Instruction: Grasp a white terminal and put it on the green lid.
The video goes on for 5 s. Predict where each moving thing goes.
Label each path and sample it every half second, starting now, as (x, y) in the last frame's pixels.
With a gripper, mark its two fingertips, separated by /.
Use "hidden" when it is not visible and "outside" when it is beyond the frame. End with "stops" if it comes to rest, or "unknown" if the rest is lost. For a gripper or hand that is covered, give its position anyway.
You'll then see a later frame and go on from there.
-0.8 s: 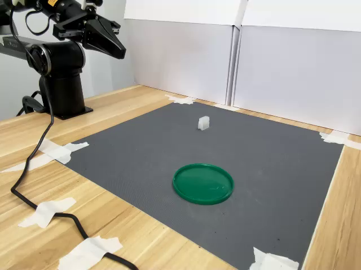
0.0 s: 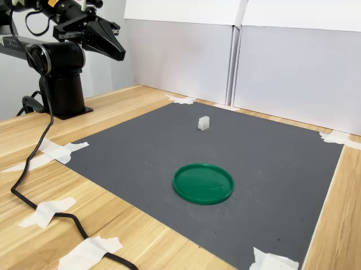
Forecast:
white terminal: (204, 123) (204, 123) (204, 123) (204, 123) (204, 123) (204, 123) (204, 123) (204, 123) (204, 123) (204, 123) (210, 106)
black robot gripper: (122, 56)/(121, 58) (143, 40)/(142, 43) (164, 25)/(164, 27) (181, 27)/(181, 29) (190, 55)/(191, 57) (194, 69)/(202, 73) (199, 84)/(213, 89) (201, 99)/(221, 106) (195, 115)/(216, 121) (193, 122)/(213, 129) (202, 107)/(217, 113)

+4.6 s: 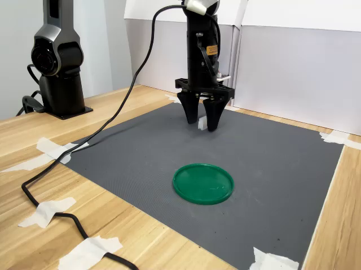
white terminal: (204, 123) (211, 102) (219, 81) (215, 94) (203, 130) (196, 162) (201, 166) (198, 173) stops
black robot gripper: (192, 123)/(212, 130) (204, 103)/(218, 109) (216, 84)/(225, 88) (214, 98)/(220, 102) (203, 134)/(208, 139) (195, 166)/(200, 171) (200, 170)/(206, 176) (202, 160)/(210, 167) (227, 93)/(237, 97) outside outside

